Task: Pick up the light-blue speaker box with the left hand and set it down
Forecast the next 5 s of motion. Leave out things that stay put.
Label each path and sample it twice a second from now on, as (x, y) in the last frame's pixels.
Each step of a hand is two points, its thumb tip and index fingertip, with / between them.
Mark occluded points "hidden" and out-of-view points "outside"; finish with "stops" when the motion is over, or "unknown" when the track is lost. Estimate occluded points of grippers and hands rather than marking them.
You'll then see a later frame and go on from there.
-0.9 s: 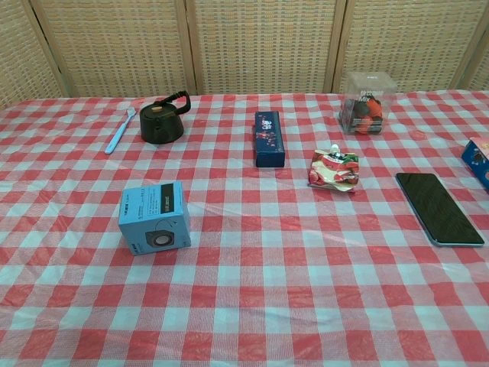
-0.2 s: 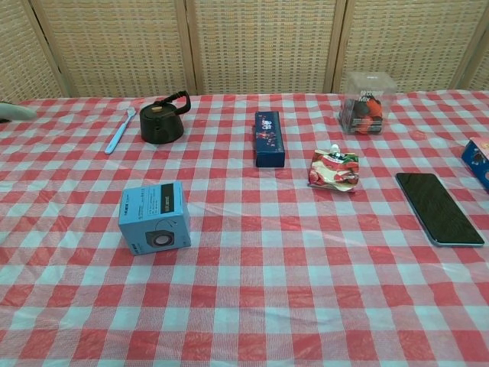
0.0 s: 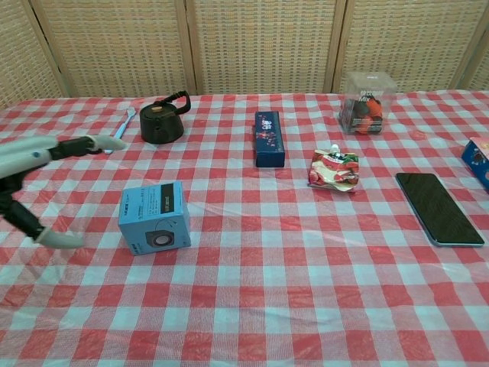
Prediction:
light-blue speaker box: (155, 218) (155, 218) (149, 208) (123, 200) (92, 219) (80, 233) (85, 220) (87, 218) (87, 218) (81, 214) (63, 213)
left robot hand: (83, 242)/(126, 146) (128, 236)/(155, 169) (147, 221)/(166, 173) (116, 205)/(148, 163) (83, 214)/(127, 186) (77, 221)/(119, 191) (90, 190)/(133, 134) (64, 220)/(123, 149) (63, 236)/(110, 178) (59, 231)/(100, 180) (39, 224)/(86, 179)

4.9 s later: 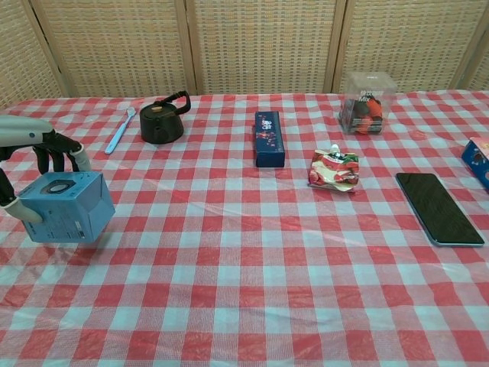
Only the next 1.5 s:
light-blue speaker box: (66, 207) (54, 237) (85, 220) (96, 211)
left robot hand: (41, 219)/(87, 173) (28, 240)/(83, 205) (51, 218)/(107, 173) (53, 174)/(102, 116)

